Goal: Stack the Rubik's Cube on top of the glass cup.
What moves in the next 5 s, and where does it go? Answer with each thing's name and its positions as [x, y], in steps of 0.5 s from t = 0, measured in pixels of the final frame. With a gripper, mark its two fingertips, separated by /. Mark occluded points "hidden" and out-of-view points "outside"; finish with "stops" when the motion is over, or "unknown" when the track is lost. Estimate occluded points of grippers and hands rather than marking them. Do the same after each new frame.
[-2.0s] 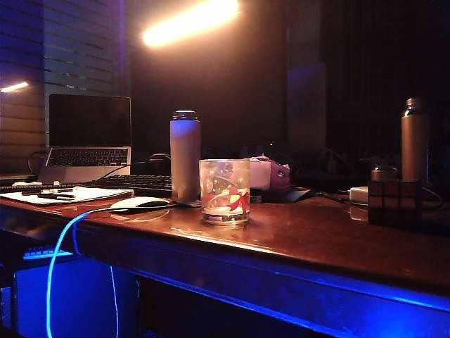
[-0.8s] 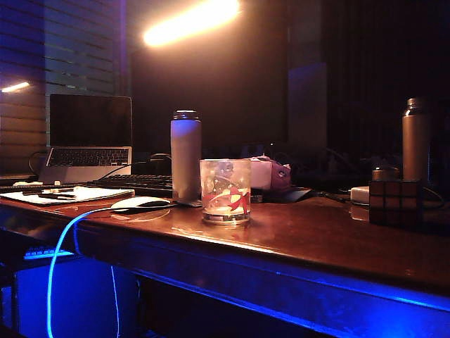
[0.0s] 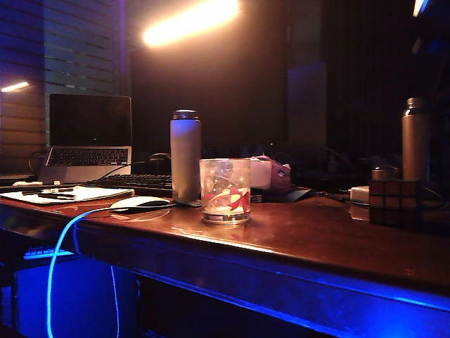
Rubik's Cube: [395, 202] [395, 202] [395, 202] [395, 202] [400, 202] [406, 203] [407, 203] [407, 203] [402, 203] [402, 203] [400, 199]
robot's right gripper: [434, 91]/[436, 91] [399, 139]/[442, 129] [388, 153]/[417, 136] [370, 166]/[396, 153] [367, 177]/[393, 167] [374, 139]/[404, 133] [360, 125]/[412, 136] [373, 150]/[430, 161] [367, 180]/[424, 192] [369, 184]/[426, 194] [370, 185]/[424, 193]

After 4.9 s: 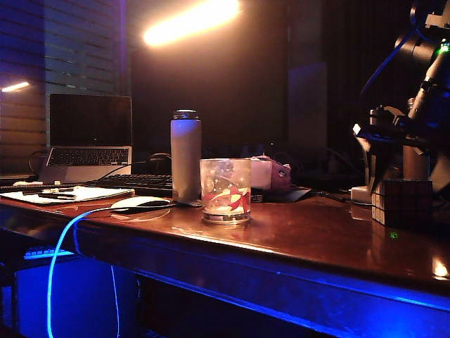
Rubik's Cube: [402, 203] [390, 184] [379, 164] [367, 145] [318, 86] [274, 89] [247, 102] [236, 116] [231, 98] [231, 121] [229, 132]
robot's right gripper: [371, 185]/[424, 193] [375, 185]/[414, 191] [374, 183]/[412, 190] [346, 127]/[379, 136] [303, 68]/[332, 80] [261, 73]/[288, 85] [230, 90]/[257, 101] [225, 100]/[251, 110] [221, 82]/[246, 92] [221, 107]/[246, 115] [220, 123]/[244, 126]

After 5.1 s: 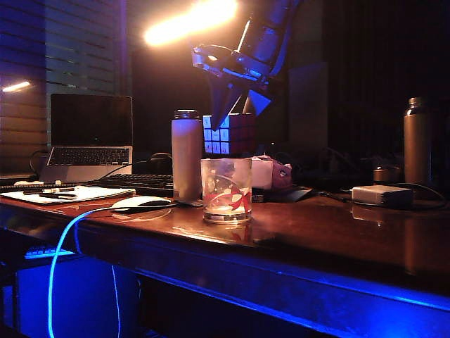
Rubik's Cube: [229, 134] [228, 133] [223, 141] [226, 141] [227, 142] [226, 145] stops
robot's right gripper: [219, 122]/[243, 125] [218, 121]/[242, 124] [213, 129]/[237, 133] [218, 130]/[242, 132] [218, 130]/[242, 133] [214, 132]/[248, 135] [210, 118]/[244, 122] [214, 108]/[249, 109] [239, 44]/[265, 45] outside outside

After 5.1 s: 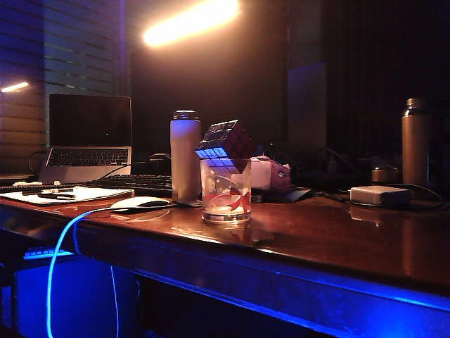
robot's right gripper: outside outside outside outside outside outside [440, 68]/[442, 68] outside outside outside outside

